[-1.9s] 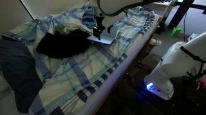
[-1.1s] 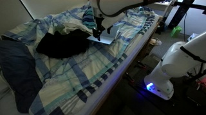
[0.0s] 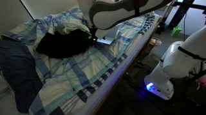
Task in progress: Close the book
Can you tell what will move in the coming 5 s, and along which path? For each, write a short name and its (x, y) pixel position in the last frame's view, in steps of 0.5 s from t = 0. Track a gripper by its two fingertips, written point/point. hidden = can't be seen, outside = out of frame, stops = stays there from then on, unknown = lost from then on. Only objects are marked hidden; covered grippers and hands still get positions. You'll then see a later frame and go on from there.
gripper: (103, 39)/(95, 47) (100, 41)/(92, 49) (100, 44)/(93, 50) (97, 46)/(95, 48) (95, 44)/(95, 45) stops

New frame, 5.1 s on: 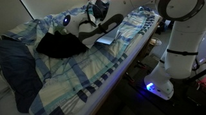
blue hardcover book: (105, 34) (105, 34) (106, 34) (107, 33) (107, 33) (108, 32) (108, 31) (108, 32) (108, 33) stops
gripper: (96, 44)/(96, 44) (95, 41)/(95, 41) (95, 39)/(95, 39) (96, 36)/(96, 36) (97, 32)/(96, 32) (99, 27)/(99, 27) (103, 24)/(103, 24) (110, 24)/(110, 24) (112, 25)/(112, 25) (112, 27)/(112, 27) (114, 27)/(114, 27)

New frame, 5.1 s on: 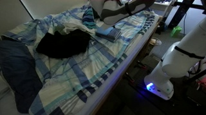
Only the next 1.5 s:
gripper: (114, 27)/(114, 27) (115, 30)/(115, 30) (115, 31)/(115, 31) (112, 33)/(112, 33)

